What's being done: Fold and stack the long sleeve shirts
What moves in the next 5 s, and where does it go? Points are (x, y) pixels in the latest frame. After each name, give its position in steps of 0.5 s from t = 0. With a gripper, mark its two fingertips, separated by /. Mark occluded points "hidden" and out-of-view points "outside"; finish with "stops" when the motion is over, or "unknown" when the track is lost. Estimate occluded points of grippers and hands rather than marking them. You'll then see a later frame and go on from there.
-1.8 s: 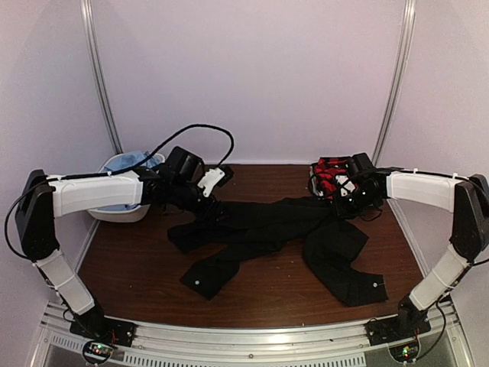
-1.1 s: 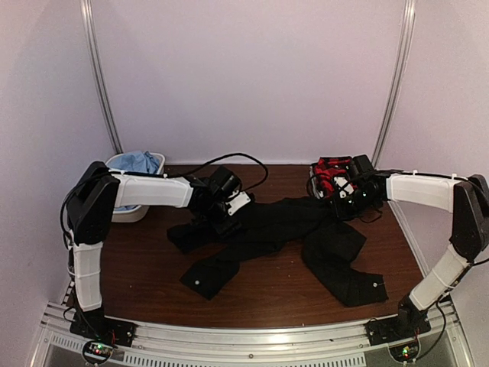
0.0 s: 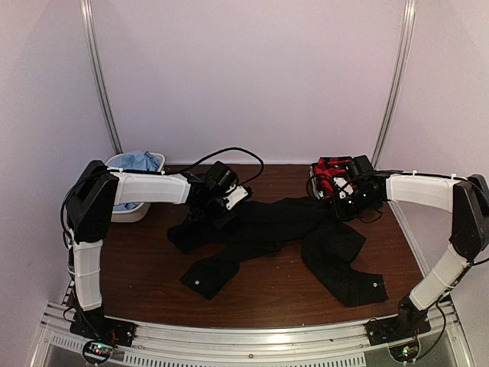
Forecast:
black long sleeve shirt: (281, 239) (280, 238) (283, 201) (285, 163) (291, 149) (263, 176) (264, 155) (278, 147) (265, 179) (252, 210) (249, 224)
left gripper: (227, 229)/(230, 227) (219, 220)/(222, 218) (205, 159)/(207, 157) (192, 98)/(192, 95) (160, 74)/(160, 71) (154, 69)/(154, 65) (166, 61)/(166, 58) (152, 63)/(152, 59) (134, 75)/(134, 71) (167, 118)/(168, 115) (189, 148)/(190, 146)
right gripper: (336, 219)/(335, 216) (338, 217)/(336, 214) (344, 163)/(343, 160) (350, 109)/(349, 106) (383, 82)/(383, 78) (381, 83)/(381, 79) (348, 73)/(348, 70) (363, 71)/(363, 67) (389, 80)/(389, 76) (338, 127)/(338, 123) (307, 155)/(308, 152)

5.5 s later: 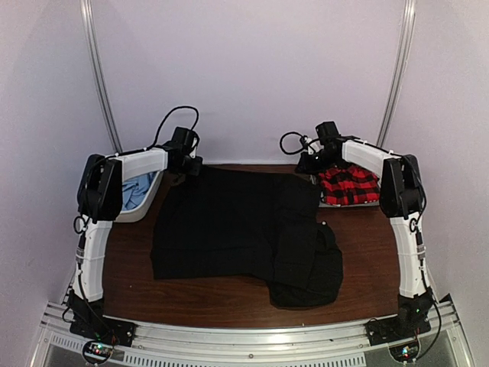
left gripper: (199, 170)/(202, 168) (175, 160)/(183, 156) (188, 187)/(192, 178) (200, 232)/(203, 221) (204, 249)/(206, 238) (208, 250)/(211, 239) (207, 247)/(210, 236) stops
right gripper: (296, 172)/(297, 170) (299, 177)/(306, 172) (298, 214)/(297, 206) (312, 236)/(310, 226) (316, 235)/(315, 225) (313, 243)/(311, 233) (311, 253)/(310, 247) (310, 247)/(309, 244) (299, 195)/(299, 192) (293, 170)/(293, 167) (298, 183)/(298, 177)

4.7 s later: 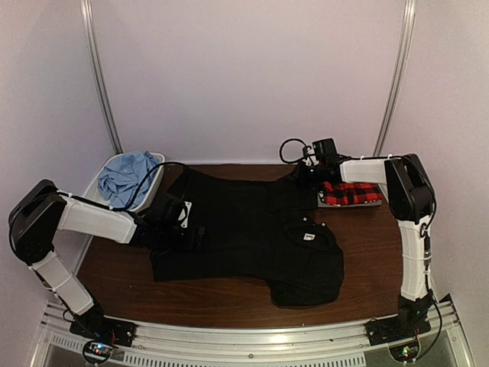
left gripper: (206, 246)/(208, 235) (206, 247)/(208, 235) (206, 248)/(208, 236) (206, 248)/(208, 236) (204, 247)/(206, 239) (203, 247)/(204, 243) (203, 249)/(203, 246) (202, 250)/(203, 247) (200, 256)/(201, 252) (196, 263)/(197, 260) (193, 271)/(193, 268)
right gripper: (293, 177)/(293, 174) (303, 189)/(303, 181) (285, 231)/(281, 223) (282, 243)/(275, 237) (285, 243)/(281, 240) (302, 230)/(298, 228) (319, 214)/(316, 212) (328, 210)/(325, 209) (329, 218)/(327, 216) (326, 230)/(324, 227) (323, 242)/(322, 238)

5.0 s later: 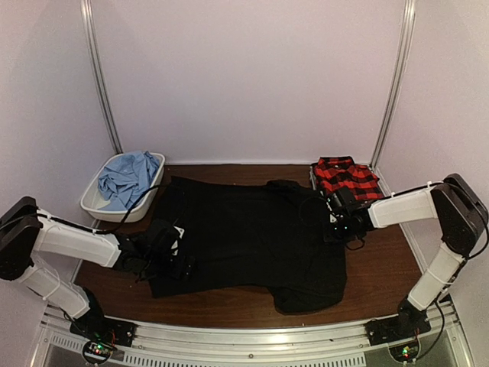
left gripper: (193, 271)/(193, 268) (193, 264)/(194, 261) (194, 257)/(195, 254) (199, 258)/(200, 255) (200, 264)/(201, 261) (200, 269)/(201, 266) (199, 270)/(200, 267) (209, 258)/(212, 250) (208, 256)/(212, 247) (201, 260)/(206, 250) (195, 264)/(200, 254)
right gripper: (322, 242)/(322, 238) (308, 217)/(308, 211) (294, 192)/(294, 183) (283, 197)/(283, 189) (280, 189)/(280, 184) (277, 183)/(277, 180) (283, 178)/(284, 174) (295, 173)/(297, 165) (294, 216)/(294, 207) (287, 277)/(285, 267) (285, 314)/(283, 305)

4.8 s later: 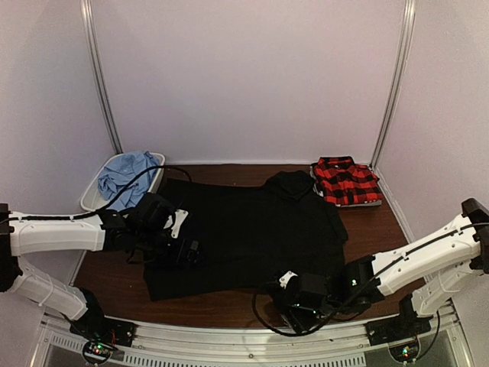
black long sleeve shirt: (251, 240) (251, 240) (248, 236) (248, 236) (248, 236) (248, 236) (249, 235) (251, 232) stops
left gripper: (197, 262)/(202, 252) (193, 268)/(198, 258) (201, 295)/(208, 285) (198, 301)/(206, 294) (195, 302)/(202, 297) (196, 304)/(200, 302) (193, 294)/(196, 292) (185, 268)/(188, 267) (193, 250)/(196, 249) (185, 247)/(188, 246) (180, 248)/(183, 246)
right gripper: (283, 315)/(280, 304) (289, 311)/(287, 307) (323, 289)/(322, 286) (331, 274)/(329, 272) (333, 266)/(330, 264) (334, 265)/(331, 262) (336, 264)/(333, 261) (335, 260)/(332, 257) (328, 251)/(325, 249) (329, 245)/(326, 242) (325, 239)/(321, 237)

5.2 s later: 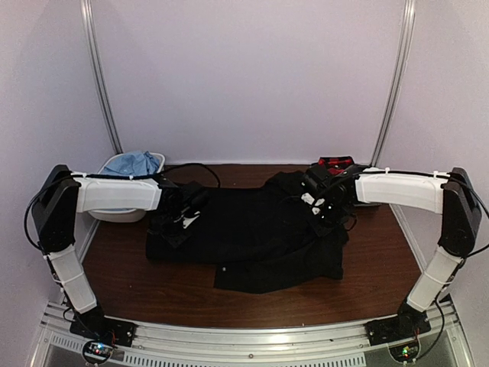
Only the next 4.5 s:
left gripper: (179, 248)/(182, 246) (172, 259)/(181, 254) (167, 268)/(177, 263) (180, 249)/(190, 240) (186, 245)/(195, 235) (189, 246)/(198, 236) (189, 246)/(198, 237) (189, 247)/(198, 237) (187, 249)/(196, 239) (184, 251)/(192, 243)
right gripper: (320, 237)/(316, 234) (321, 234)/(313, 229) (328, 232)/(321, 226) (315, 280)/(312, 269) (305, 290)/(304, 279) (304, 293)/(304, 282) (310, 291)/(310, 283) (310, 287)/(310, 282) (312, 270)/(312, 267) (317, 228)/(318, 225)

